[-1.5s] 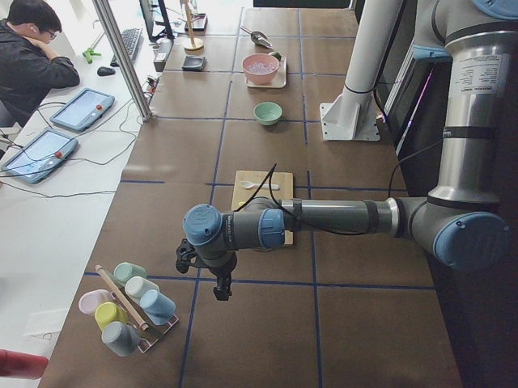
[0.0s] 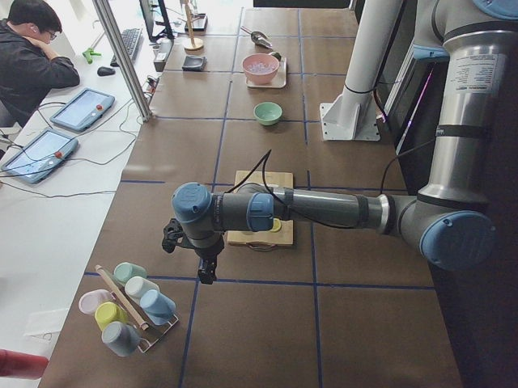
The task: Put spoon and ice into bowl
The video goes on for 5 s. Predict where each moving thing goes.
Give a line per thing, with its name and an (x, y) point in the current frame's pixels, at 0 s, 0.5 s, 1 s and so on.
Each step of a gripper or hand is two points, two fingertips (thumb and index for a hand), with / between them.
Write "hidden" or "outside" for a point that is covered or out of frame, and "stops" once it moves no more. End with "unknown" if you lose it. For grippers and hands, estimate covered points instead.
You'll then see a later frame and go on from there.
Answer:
person's hand: (29, 39)/(23, 37) (29, 39)/(23, 37) (29, 39)/(23, 37) (29, 38)/(22, 37) (28, 38)/(22, 36) (29, 38)/(23, 37) (30, 39)/(23, 37) (29, 37)/(22, 36) (34, 37)/(28, 35) (71, 41)/(74, 39) (91, 45)/(98, 43)
robot's left gripper: (214, 279)/(221, 250) (208, 261)/(217, 234) (219, 221)/(226, 197) (237, 195)/(239, 174) (249, 189)/(251, 170) (256, 187)/(257, 170) (256, 191)/(258, 175) (256, 194)/(257, 178) (257, 194)/(259, 179) (258, 193)/(259, 182) (259, 189)/(259, 186)

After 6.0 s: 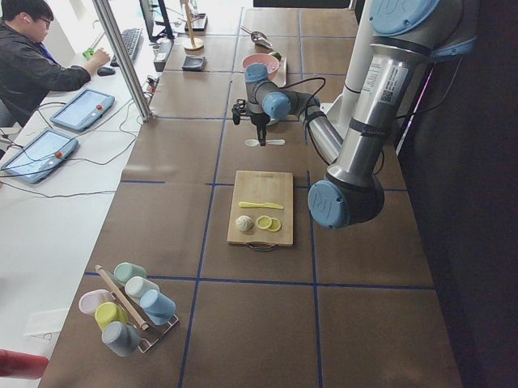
white plastic spoon: (264, 142) (271, 126) (279, 111) (279, 108) (276, 110) stops
robot's left gripper: (264, 146)/(264, 144) (276, 123)/(276, 121) (282, 112)/(282, 110) (278, 110)/(278, 108) (276, 110)/(275, 107) (274, 112)/(273, 99) (270, 112)/(269, 98) (272, 122)/(272, 107) (272, 127)/(274, 111) stops
robot's right gripper: outside (253, 6)/(255, 3) (252, 19)/(254, 15) (255, 28)/(256, 23) (256, 35)/(258, 30) (257, 41)/(258, 35) (260, 51)/(261, 43) (260, 58)/(260, 50) (262, 65)/(262, 57) (261, 68)/(261, 60) (261, 68)/(261, 61)

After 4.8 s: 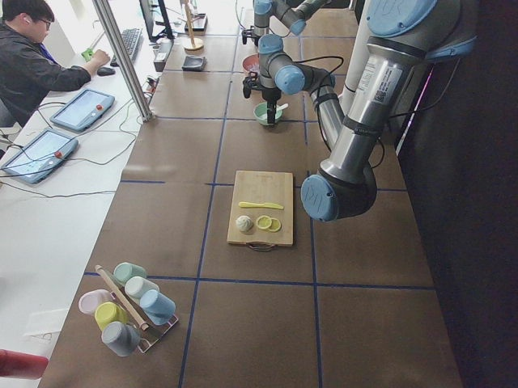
clear ice cube: hidden hidden hidden hidden hidden (266, 102) (266, 102) (266, 105) (265, 110) (264, 115) (264, 116)
robot's left gripper: (272, 127)/(274, 111) (272, 127)/(274, 111) (272, 127)/(273, 111) (264, 138)/(268, 122) (249, 168)/(257, 152) (248, 201)/(259, 182) (239, 237)/(248, 215) (237, 262)/(247, 237) (239, 278)/(248, 250) (227, 282)/(234, 253) (228, 287)/(235, 258)
robot's right gripper: (261, 68)/(261, 61) (261, 68)/(261, 63) (260, 62)/(260, 60) (258, 60)/(257, 58) (262, 75)/(262, 72) (265, 98)/(265, 95) (266, 104)/(265, 98) (259, 88)/(258, 78) (246, 50)/(245, 41) (243, 19)/(241, 11) (248, 4)/outside

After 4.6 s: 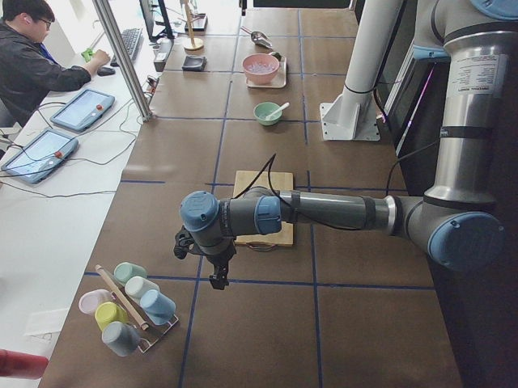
robot's left gripper: (226, 284)/(234, 255) (228, 288)/(236, 259) (232, 292)/(239, 263) (232, 292)/(240, 263) (232, 292)/(240, 263) (232, 293)/(240, 263) (232, 293)/(240, 264) (230, 295)/(237, 265) stops
robot's right gripper: (244, 14)/(242, 6) (249, 2)/outside outside (258, 1)/outside stops

